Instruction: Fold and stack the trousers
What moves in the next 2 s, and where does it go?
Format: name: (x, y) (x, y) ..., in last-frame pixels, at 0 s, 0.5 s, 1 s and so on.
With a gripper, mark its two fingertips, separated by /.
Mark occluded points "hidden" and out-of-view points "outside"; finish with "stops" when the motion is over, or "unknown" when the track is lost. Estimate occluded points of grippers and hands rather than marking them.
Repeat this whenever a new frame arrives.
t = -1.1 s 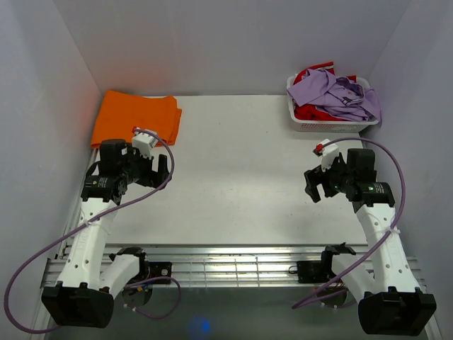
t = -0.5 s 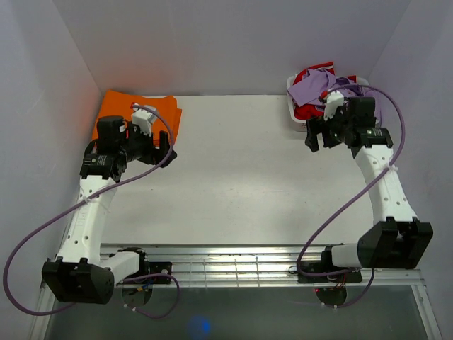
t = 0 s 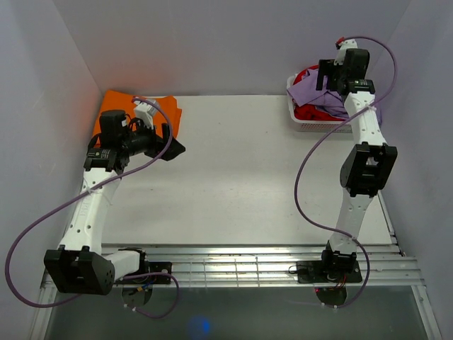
purple trousers: (334, 96) (334, 95) (336, 88) (335, 76) (274, 159)
robot's left gripper: (167, 142)/(184, 148) (170, 147)/(186, 151) (168, 143)/(185, 147) (156, 135)/(177, 138) (154, 136)/(175, 140)
robot's right gripper: (319, 82)/(341, 82) (322, 95)/(336, 96) (345, 70)/(345, 70) outside (275, 94)/(295, 87)

